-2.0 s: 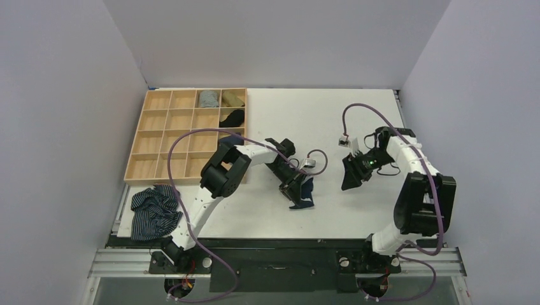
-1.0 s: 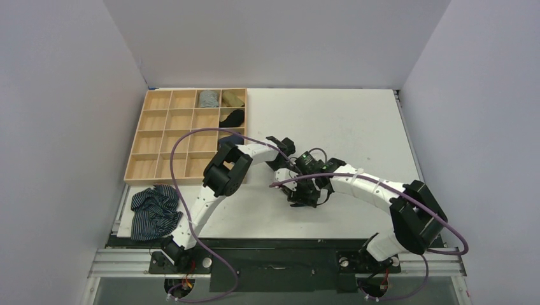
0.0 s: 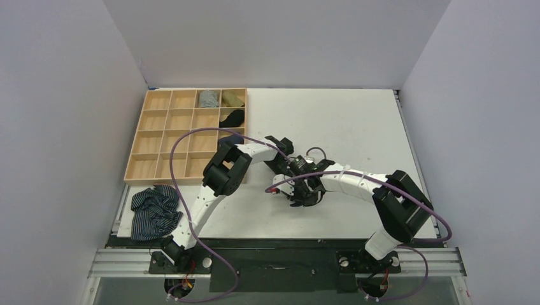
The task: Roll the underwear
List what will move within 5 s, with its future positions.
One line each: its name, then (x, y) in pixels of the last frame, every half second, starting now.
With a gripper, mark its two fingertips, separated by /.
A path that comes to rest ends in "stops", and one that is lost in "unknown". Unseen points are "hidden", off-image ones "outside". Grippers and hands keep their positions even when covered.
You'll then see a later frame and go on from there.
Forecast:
robot's left gripper: (300, 203)/(301, 203) (291, 196)/(294, 193) (272, 183)/(276, 181) (261, 178)/(265, 181) (267, 176)/(272, 191) (292, 188)/(291, 210) (298, 193)/(296, 213) (301, 200)/(300, 209) (304, 204)/(303, 205) stops
robot's right gripper: (306, 202)/(306, 200) (306, 203)/(306, 200) (307, 205)/(308, 202) (307, 203)/(307, 201) (305, 203)/(306, 202) (306, 205)/(306, 204) (306, 206)/(306, 205) (306, 206)/(306, 206) (310, 204)/(311, 203) (319, 186)/(321, 182) (341, 179)/(346, 176)

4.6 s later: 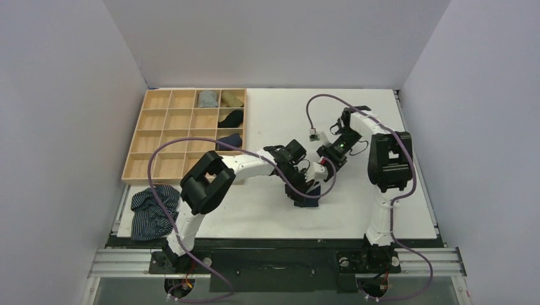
robot's left gripper: (303, 203)/(303, 204) (302, 204)/(303, 204) (304, 204)/(305, 203) (304, 203)/(305, 203) (304, 204)/(304, 203) (303, 204)/(304, 203) (303, 204)/(304, 203) (300, 202)/(304, 200) (288, 193)/(293, 191) (278, 189)/(282, 189) (262, 172)/(269, 177)
robot's right gripper: (325, 181)/(328, 177) (342, 184)/(347, 179) (328, 197)/(332, 187) (310, 203)/(313, 188) (308, 205)/(310, 190) (310, 210)/(312, 195) (311, 206)/(311, 200) stops

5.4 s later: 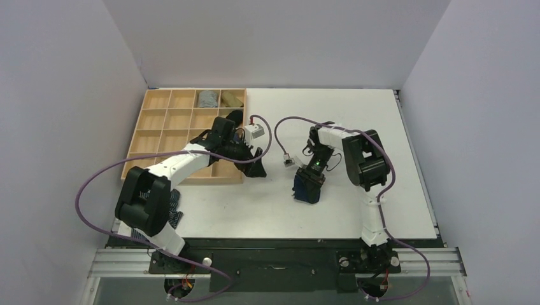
robot's left gripper: (257, 164)/(266, 175) (286, 178)/(289, 199) (298, 185)/(297, 206) (301, 187)/(301, 206) (304, 192)/(303, 204) (305, 196)/(305, 198) stops
robot's right gripper: (310, 201)/(311, 200) (311, 201)/(311, 200) (311, 201)/(311, 201) (311, 201)/(311, 201) (311, 201)/(311, 201) (312, 201)/(313, 201) (313, 184)/(315, 182) (334, 171)/(337, 168) (341, 182)/(346, 177) (324, 188)/(331, 176) (314, 196)/(319, 181)

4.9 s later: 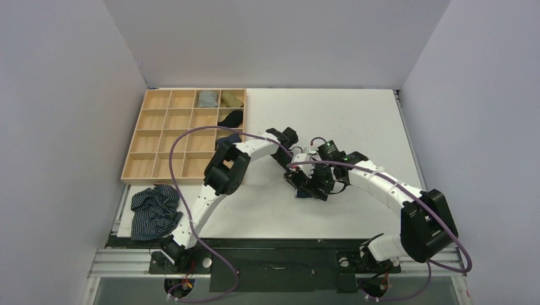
robot's left gripper: (304, 194)/(305, 194) (304, 194)/(305, 194) (304, 195)/(304, 195) (300, 193)/(302, 192) (291, 187)/(294, 187) (277, 182)/(281, 182) (265, 169)/(269, 170) (259, 166)/(263, 171) (273, 174)/(277, 189) (293, 179)/(295, 200) (296, 182)/(296, 204)
robot's right gripper: (315, 196)/(320, 181) (311, 200)/(315, 185) (312, 196)/(313, 191) (311, 196)/(312, 192) stops

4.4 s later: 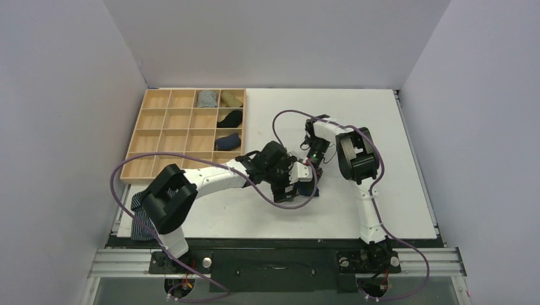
robot's left gripper: (291, 178)/(293, 199) (296, 182)/(296, 204) (298, 179)/(297, 201) (299, 181)/(298, 201) (300, 184)/(300, 198) (300, 188)/(299, 202) (299, 190)/(297, 205) (298, 190)/(297, 204) (301, 192)/(299, 200) stops
robot's right gripper: (308, 195)/(309, 194) (308, 195)/(309, 194) (308, 195)/(309, 194) (308, 195)/(309, 194) (309, 195)/(310, 195) (308, 200)/(309, 199) (307, 200)/(308, 200) (306, 201)/(307, 201) (306, 201)/(307, 201) (307, 198)/(310, 198) (315, 182)/(318, 180)

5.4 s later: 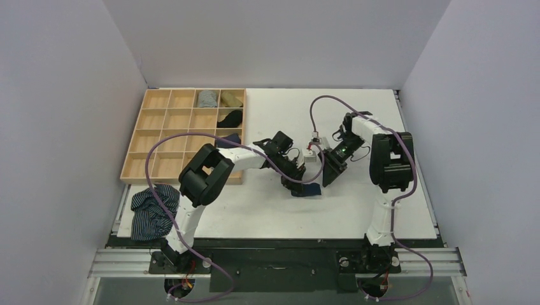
navy blue underwear: (307, 190) (306, 189) (290, 179) (270, 163) (256, 146) hidden hidden hidden hidden hidden (201, 120)
robot's left gripper: (302, 193)/(302, 194) (302, 192)/(302, 194) (281, 185)/(282, 187) (271, 164)/(272, 166) (230, 136)/(232, 138) (193, 123)/(196, 125) (197, 118)/(199, 120) (200, 113)/(201, 115) (201, 118)/(202, 120) (200, 118)/(202, 121) (198, 114)/(204, 123)
robot's right gripper: (323, 186)/(326, 183) (321, 192)/(324, 188) (327, 179)/(331, 175) (326, 178)/(331, 175) (326, 178)/(330, 175) (325, 178)/(330, 174) (327, 178)/(331, 174) stops

